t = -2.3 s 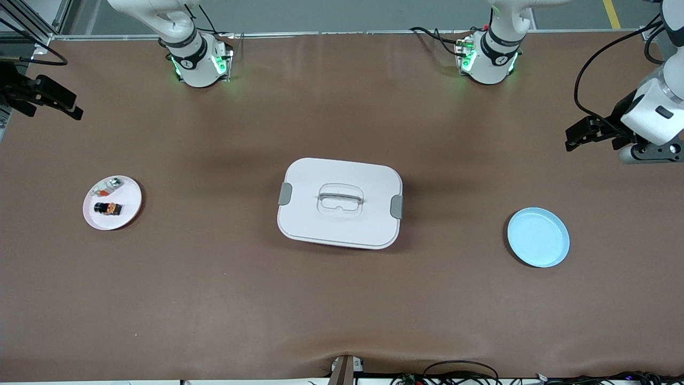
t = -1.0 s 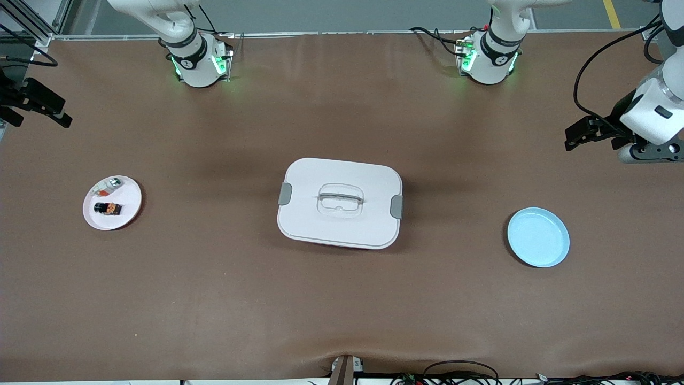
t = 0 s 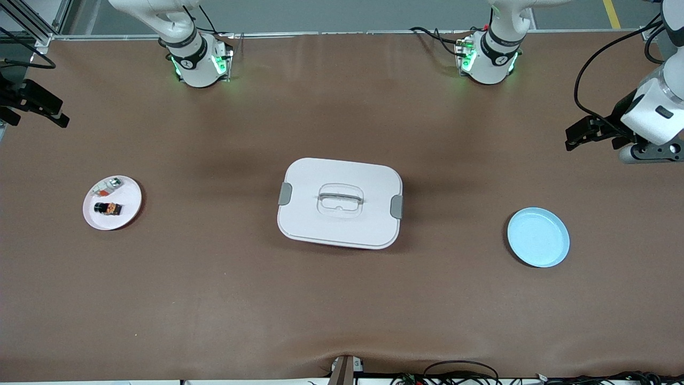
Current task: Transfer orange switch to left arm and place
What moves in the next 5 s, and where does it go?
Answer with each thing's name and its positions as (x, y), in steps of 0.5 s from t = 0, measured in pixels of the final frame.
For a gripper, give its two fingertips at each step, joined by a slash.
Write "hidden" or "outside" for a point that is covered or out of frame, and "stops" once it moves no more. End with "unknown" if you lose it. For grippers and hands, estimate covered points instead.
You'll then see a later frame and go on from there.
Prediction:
robot's right gripper: (20, 122)/(66, 124) (23, 122)/(69, 124) (25, 121)/(70, 123) (25, 121)/(70, 123) (25, 122)/(70, 124) (26, 123)/(71, 124) (29, 123)/(74, 124) (28, 123)/(73, 124) (25, 123)/(71, 124) (23, 123)/(69, 124) (6, 118)/(52, 122)

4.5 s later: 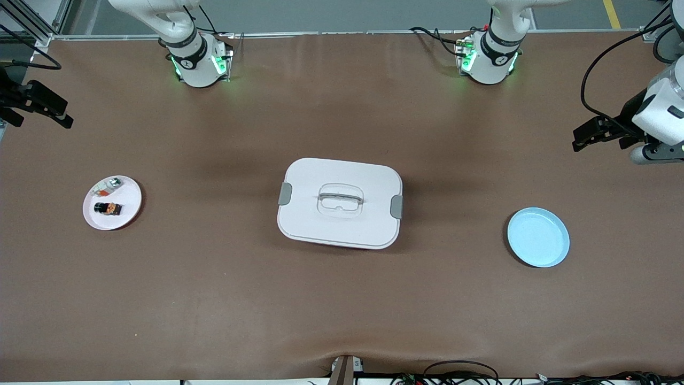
robot's left gripper: (576, 148)/(619, 146) (576, 148)/(619, 146) (576, 148)/(619, 146) (576, 148)/(619, 146) (576, 148)/(619, 146) (576, 148)/(619, 146) (576, 148)/(620, 146) (560, 145)/(605, 146) (528, 135)/(573, 141) (498, 128)/(538, 140) (484, 144)/(521, 157)
robot's right gripper: (23, 123)/(69, 124) (6, 118)/(52, 122) (7, 115)/(52, 119) (13, 128)/(55, 133) (31, 156)/(70, 162) (37, 171)/(74, 175) (49, 180)/(82, 184) (67, 189)/(97, 194) (74, 198)/(103, 201) (79, 202)/(107, 205) (86, 204)/(113, 207)

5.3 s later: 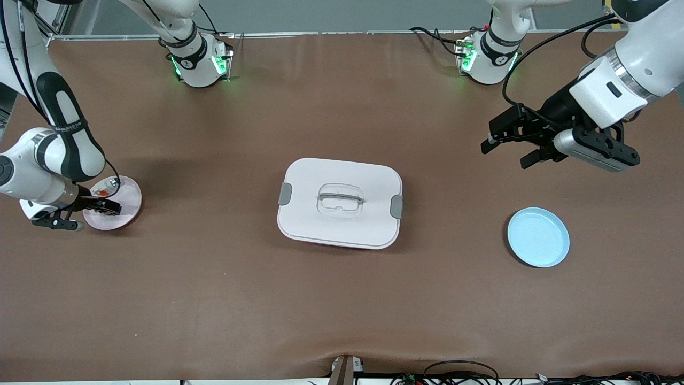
orange and black switch: (108, 209) (108, 209) (108, 209) (108, 209) (108, 209) (108, 208) (106, 207) (110, 202) (120, 197) (142, 192) (175, 188)
robot's left gripper: (483, 150)/(520, 164) (471, 163)/(505, 178) (457, 162)/(491, 177) (442, 161)/(476, 177) (441, 162)/(475, 178) (441, 163)/(475, 179) (440, 162)/(473, 179) (420, 171)/(453, 188) (358, 171)/(392, 188) (335, 168)/(369, 181) (308, 154)/(340, 165)
robot's right gripper: (90, 207)/(116, 210) (91, 210)/(117, 213) (92, 210)/(118, 213) (93, 210)/(118, 213) (92, 209)/(118, 212) (96, 210)/(116, 212) (93, 208)/(112, 210) (94, 201)/(113, 205) (107, 192)/(126, 199) (127, 184)/(145, 194) (163, 178)/(180, 193)

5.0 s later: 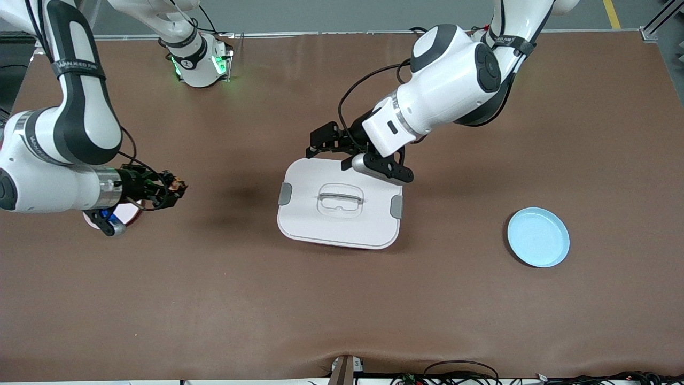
orange and black switch: (175, 188) (209, 184) (241, 183) (264, 187) (273, 189) (280, 190) (286, 189) (287, 189) (287, 191) (287, 194) (298, 189)
robot's left gripper: (308, 154)/(340, 165) (289, 161)/(320, 171) (284, 167)/(313, 175) (277, 172)/(306, 179) (273, 180)/(301, 186) (272, 181)/(300, 187) (271, 182)/(299, 188) (274, 186)/(286, 188) (275, 187)/(286, 189) (275, 187)/(286, 190) (284, 182)/(296, 186)
robot's right gripper: (163, 178)/(180, 193) (200, 174)/(214, 193) (232, 169)/(244, 192) (259, 173)/(268, 197) (270, 175)/(278, 201) (276, 177)/(283, 203) (281, 174)/(288, 200) (282, 174)/(289, 200) (283, 175)/(290, 201) (278, 172)/(287, 207) (250, 176)/(264, 207)

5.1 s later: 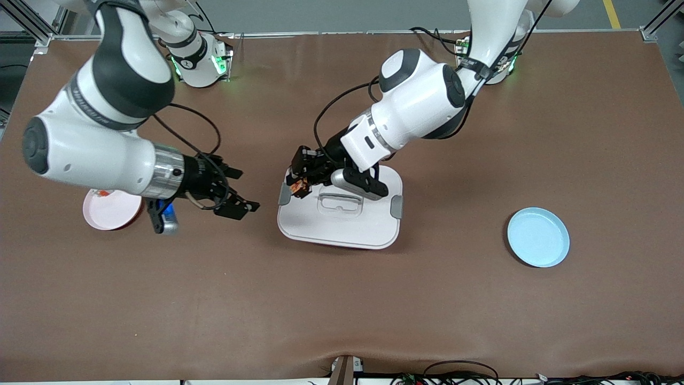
orange and black switch: (299, 188) (343, 176) (384, 168) (420, 167) (454, 165) (487, 161) (531, 154) (566, 168) (585, 182) (576, 195) (569, 210)
robot's left gripper: (288, 181)/(299, 185) (323, 173)/(335, 179) (379, 156)/(393, 161) (414, 161)/(428, 164) (439, 163)/(455, 166) (471, 155)/(487, 156) (515, 149)/(531, 148) (563, 164)/(575, 156) (584, 191)/(590, 180) (576, 204)/(578, 193) (573, 220)/(571, 209)
robot's right gripper: (241, 176)/(257, 206) (185, 178)/(212, 196) (129, 184)/(163, 188) (102, 181)/(140, 180) (91, 181)/(131, 180) (61, 180)/(101, 183) (58, 179)/(98, 183) (50, 175)/(90, 179) (31, 162)/(73, 168) (26, 156)/(70, 163) (26, 154)/(73, 155)

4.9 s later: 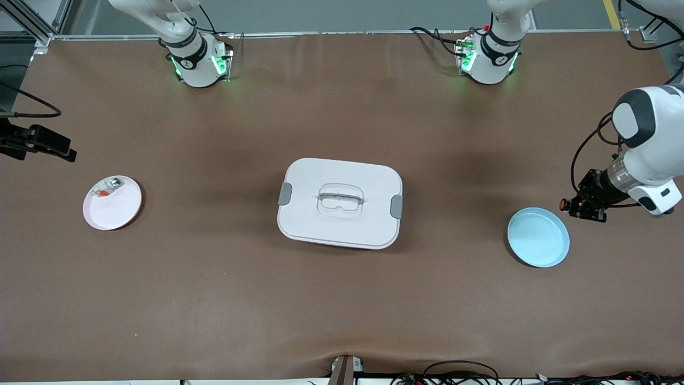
orange and black switch: (572, 206) (560, 216) (550, 220) (546, 226) (544, 230) stops
robot's left gripper: (574, 215)/(574, 204) (560, 224)/(558, 213) (548, 224)/(547, 214) (546, 235)/(545, 224) (543, 237)/(542, 227) (539, 239)/(538, 229) (541, 241)/(540, 229) (547, 251)/(545, 223) (532, 241)/(546, 220) (518, 227)/(545, 220) (527, 223)/(557, 219)
robot's right gripper: (27, 155)/(73, 157) (29, 145)/(74, 147) (34, 132)/(78, 134) stops

